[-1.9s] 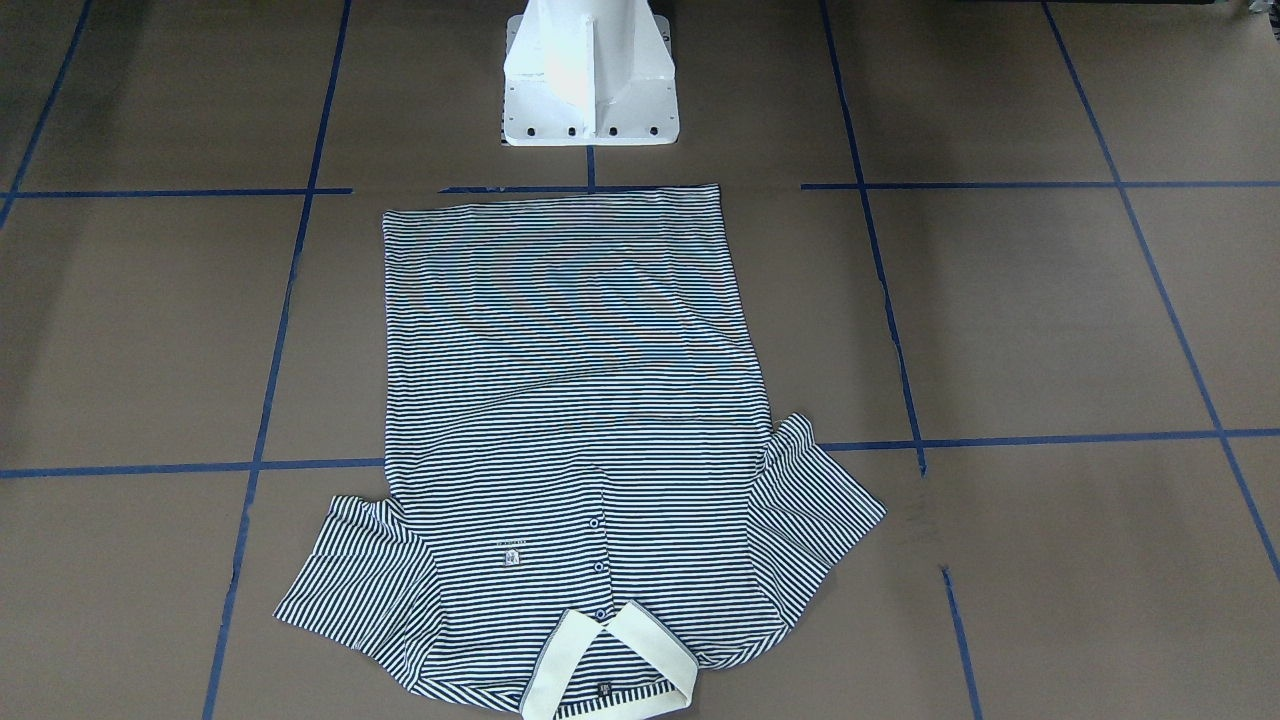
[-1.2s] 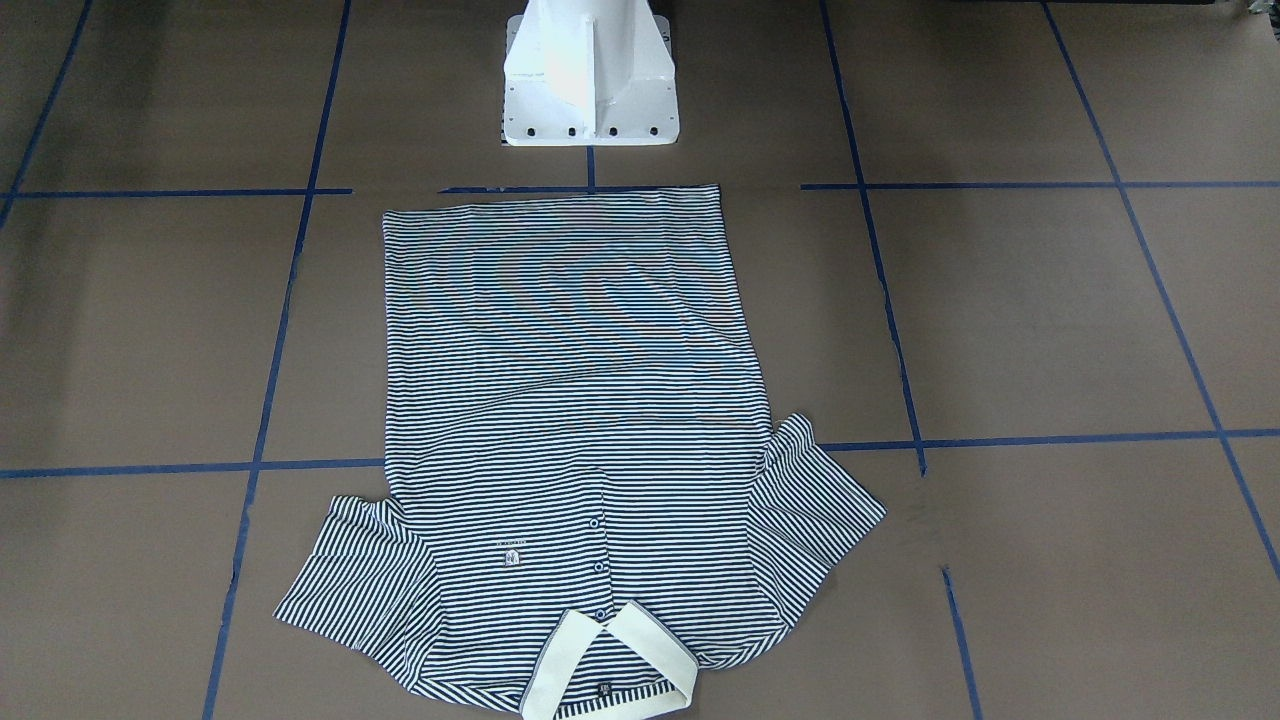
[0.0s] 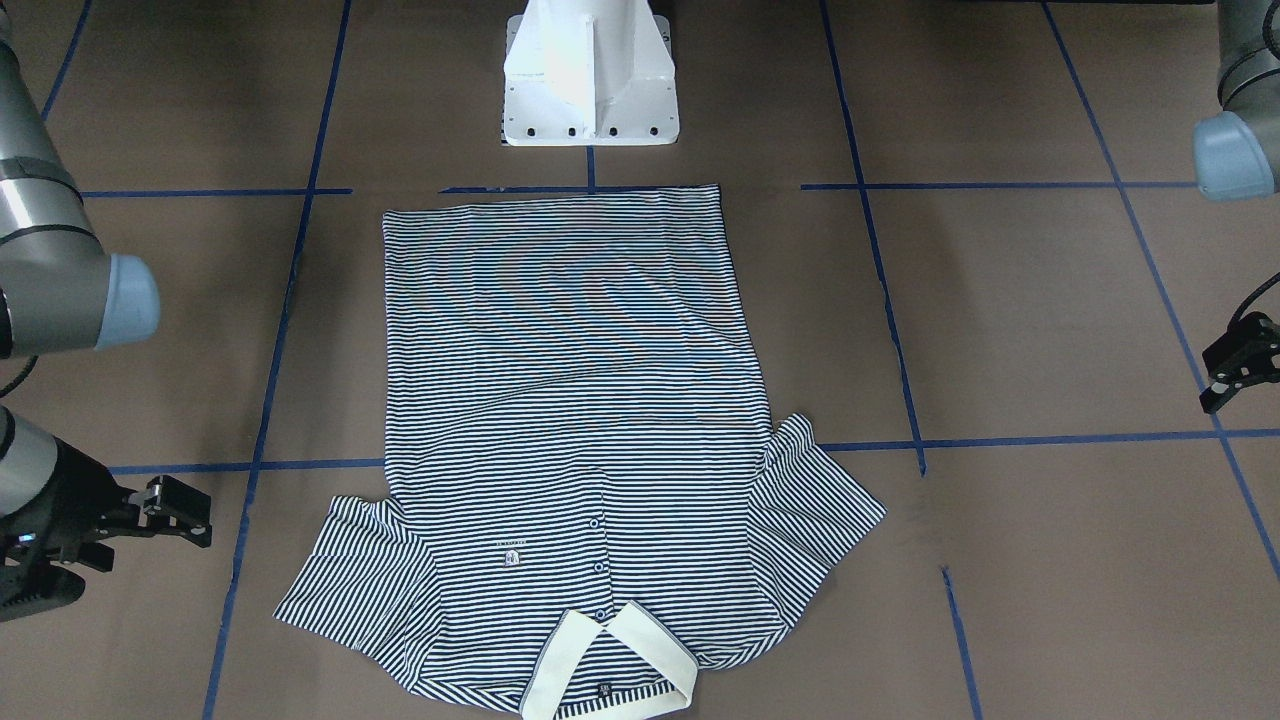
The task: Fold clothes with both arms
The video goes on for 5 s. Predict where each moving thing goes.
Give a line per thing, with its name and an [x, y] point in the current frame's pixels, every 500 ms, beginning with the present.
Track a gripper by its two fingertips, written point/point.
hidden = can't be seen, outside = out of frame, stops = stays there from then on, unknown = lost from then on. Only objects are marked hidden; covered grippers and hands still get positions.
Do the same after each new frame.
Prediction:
robot's left gripper: outside/[1209, 409] outside/[1203, 430] stops
robot's right gripper: [208, 543]/[117, 566] [284, 597]/[195, 619] [324, 602]/[240, 622] [319, 602]/[240, 621] [318, 601]/[249, 617] [313, 604]/[262, 615] [301, 613]/[299, 613] [344, 596]/[342, 597] [431, 560]/[429, 561] [512, 570]/[509, 571] [514, 575]/[510, 576]

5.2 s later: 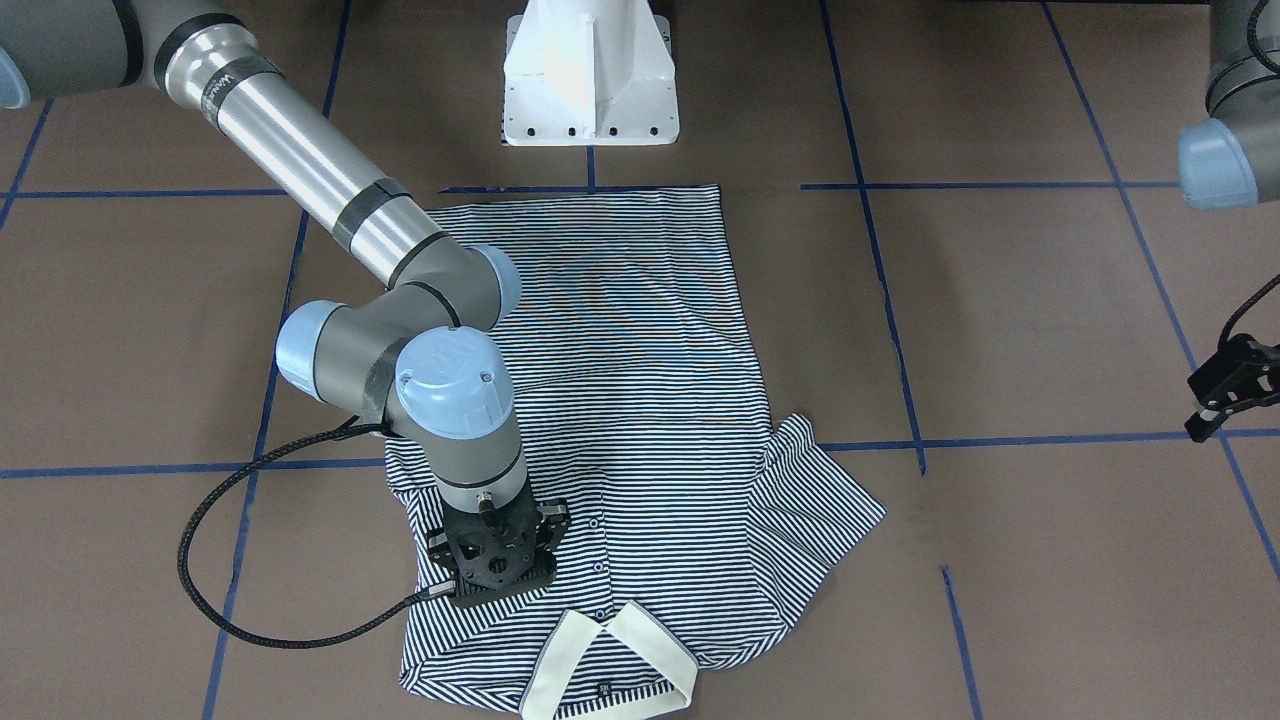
robot's left gripper: outside/[1195, 437] [1151, 468]/[1060, 462] [962, 483]/[888, 490] [911, 497]/[842, 505] [897, 502]/[829, 510] [901, 507]/[838, 515] [890, 517]/[855, 521] [882, 518]/[856, 522] [863, 519]/[862, 519] [801, 510]/[799, 510] [681, 500]/[680, 500]
robot's right gripper: [529, 570]/[501, 577] [537, 527]/[454, 545] [391, 462]/[297, 470] [331, 442]/[237, 450] stops

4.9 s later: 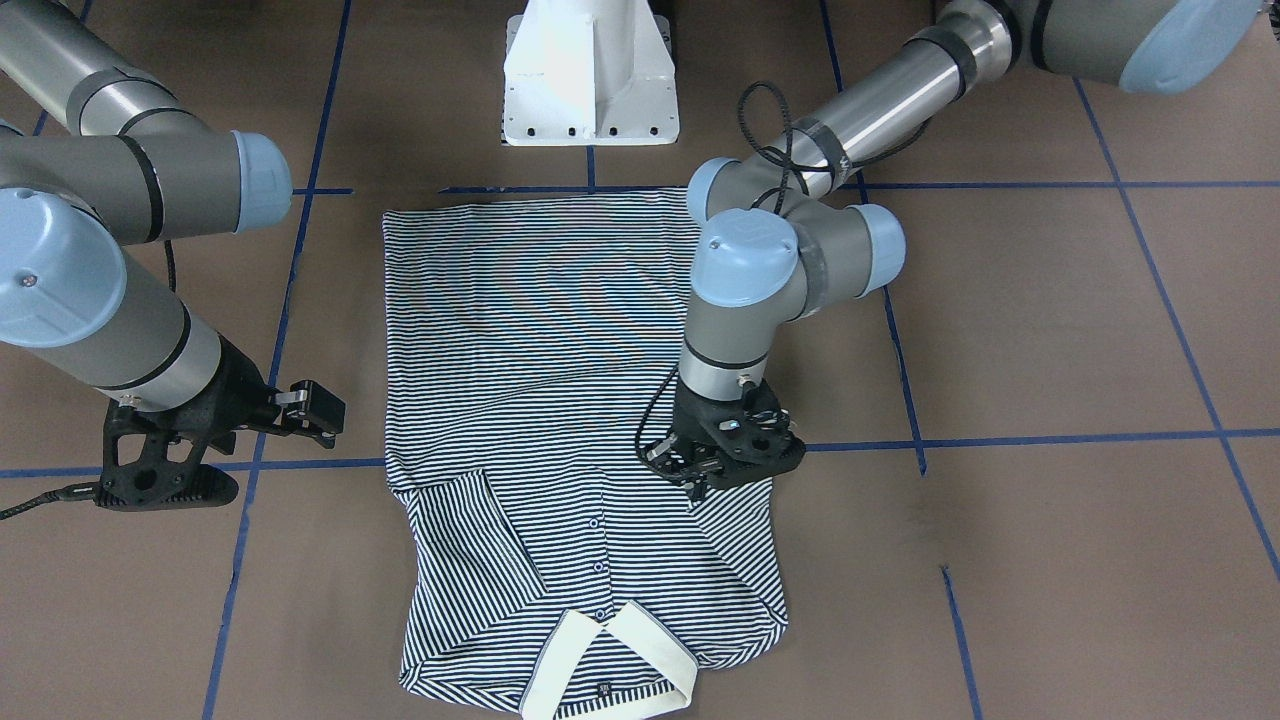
robot's left gripper: [701, 498]/[699, 498] [666, 528]/[664, 528] [681, 521]/[631, 533] [718, 423]/[646, 432] [764, 301]/[691, 302] [771, 278]/[697, 276] [770, 274]/[695, 271] [768, 272]/[694, 269] [768, 272]/[693, 268] [769, 272]/[695, 269] [749, 244]/[684, 250]
robot's right gripper: [330, 440]/[238, 447] [331, 440]/[239, 446] [329, 438]/[238, 445] [325, 416]/[246, 421] [380, 308]/[313, 308] [413, 253]/[349, 251] [421, 239]/[357, 237] [425, 229]/[367, 228] [407, 229]/[385, 228] [396, 218]/[394, 218] [406, 207]/[404, 207]

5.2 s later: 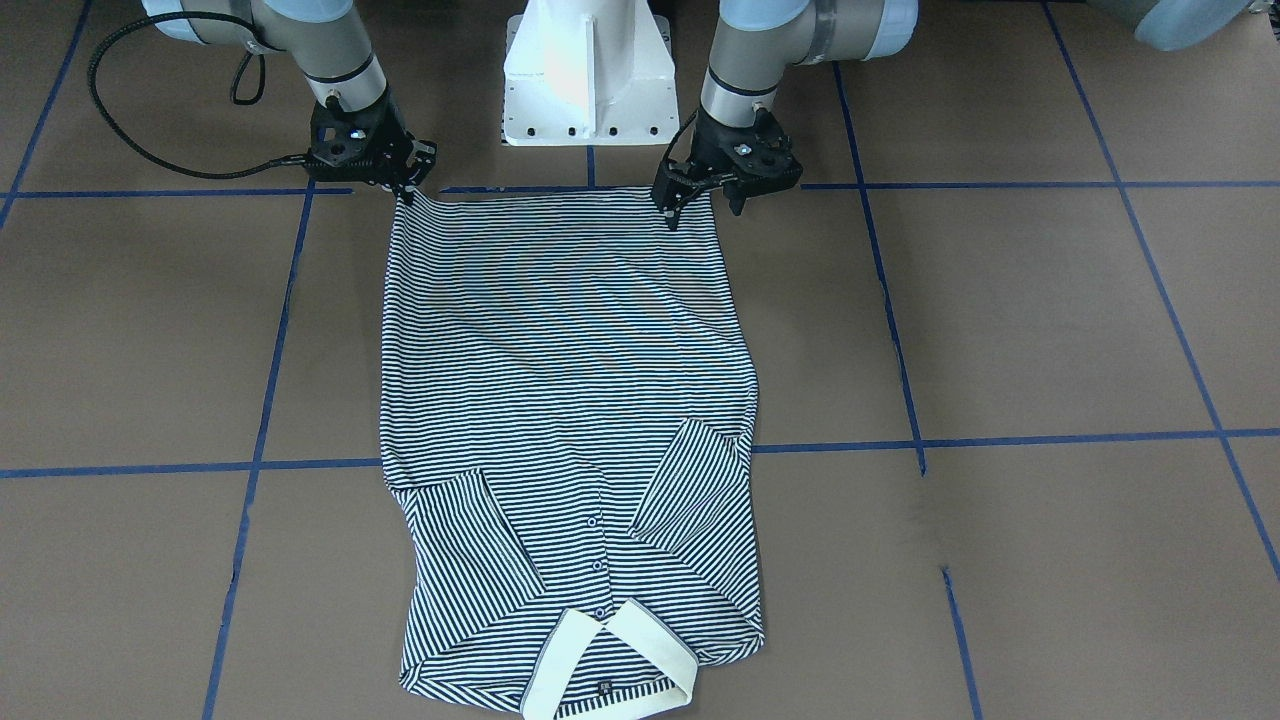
striped polo shirt: [572, 446] [572, 446] [572, 446] [572, 446] [572, 446] [572, 446] [572, 426] [572, 387] [574, 335] [574, 359] [574, 391]
robot's left gripper: [731, 216]/[672, 229] [713, 169]/[662, 189] [717, 171]/[668, 193] [720, 178]/[674, 200] [711, 186]/[682, 199] [695, 193]/[694, 193] [712, 186]/[711, 186] [714, 137]/[712, 138] [724, 84]/[723, 85] [724, 108]/[722, 108] [769, 187]/[767, 188]
robot's right gripper: [409, 203]/[407, 203] [412, 199]/[410, 199] [411, 200]/[409, 200] [412, 199]/[410, 199] [411, 199]/[410, 199] [412, 198]/[410, 198] [418, 175]/[416, 175] [440, 114]/[438, 115] [426, 93]/[424, 94] [427, 132]/[425, 132] [401, 225]/[399, 225]

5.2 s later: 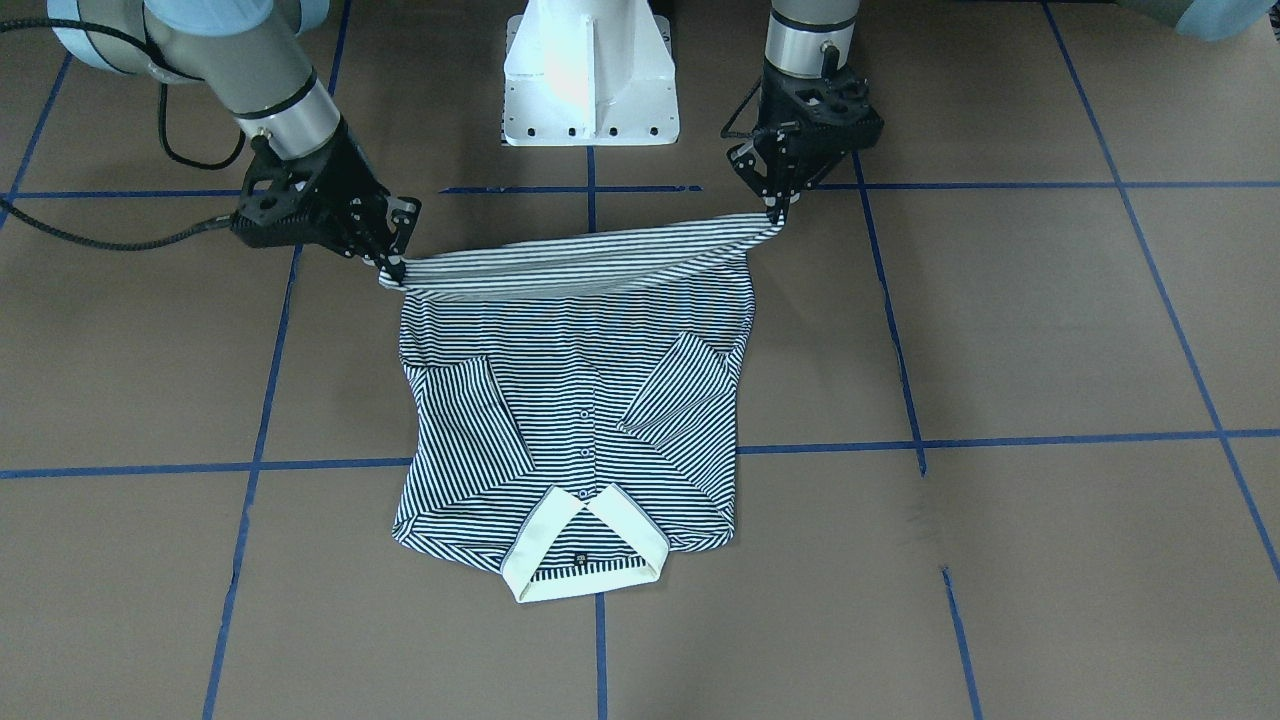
striped polo shirt: [574, 404] [576, 427] [579, 438] stops
robot's left gripper: [776, 225]/[774, 225] [789, 337]/[787, 337] [802, 439]/[801, 439] [791, 469]/[790, 470] [804, 465]/[760, 476] [806, 445]/[733, 461] [796, 408]/[720, 423] [791, 399]/[715, 413] stops
robot's right gripper: [400, 280]/[398, 280] [387, 401]/[385, 401] [380, 507]/[378, 507] [400, 523]/[397, 523] [402, 524]/[395, 524] [413, 504]/[346, 502] [409, 404]/[341, 400] [442, 330]/[376, 324] [443, 331]/[376, 325] [441, 340]/[376, 336] [418, 343]/[407, 342]

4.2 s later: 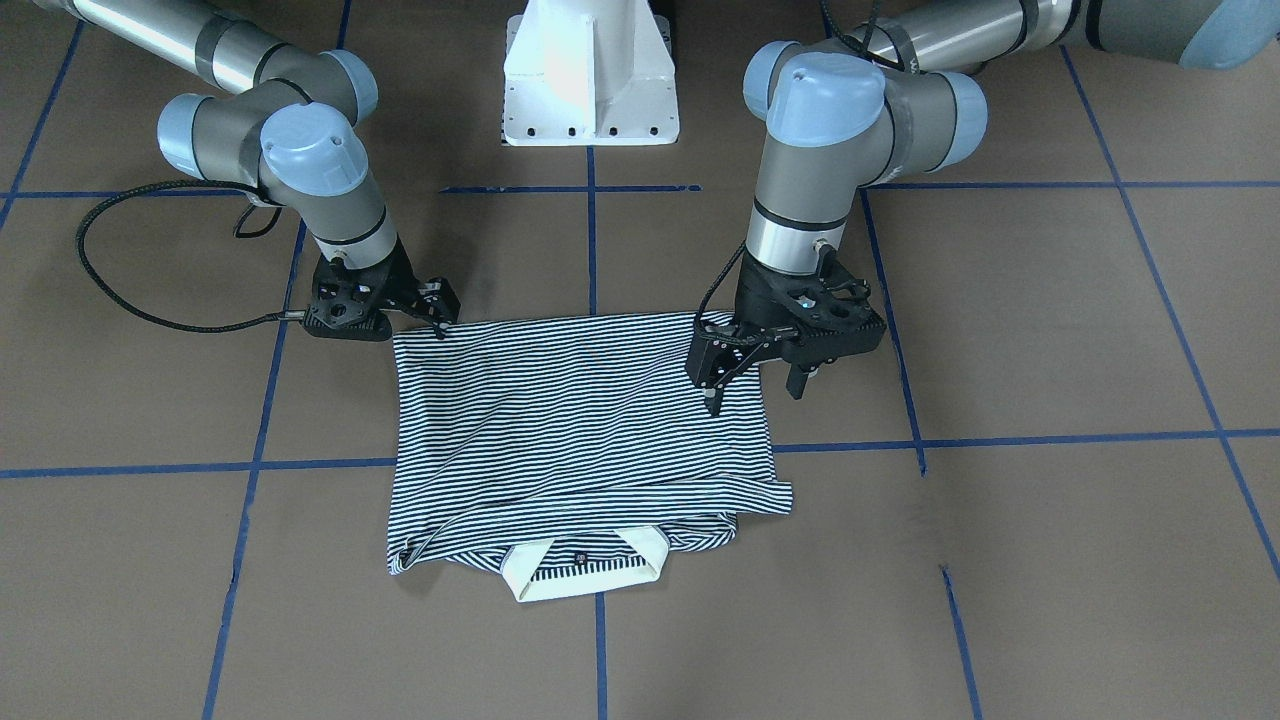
striped polo shirt: [580, 444] [579, 442] [577, 440] [571, 431] [520, 363] [469, 296] [458, 282] stops
robot's left gripper: [790, 397]/[713, 412] [790, 398]/[714, 412] [788, 397]/[712, 411] [782, 394]/[705, 407] [768, 381]/[692, 393] [746, 363]/[671, 372] [683, 294]/[618, 306] [676, 249]/[623, 274] [672, 233]/[621, 259] [666, 237]/[625, 259] [646, 250]/[642, 252]
robot's right gripper: [442, 336]/[374, 331] [437, 342]/[383, 339] [415, 341]/[413, 341] [403, 315]/[402, 315] [363, 196]/[362, 196] [375, 123]/[359, 123] [421, 153]/[361, 152] [401, 195]/[334, 201] [395, 205]/[327, 210] stops

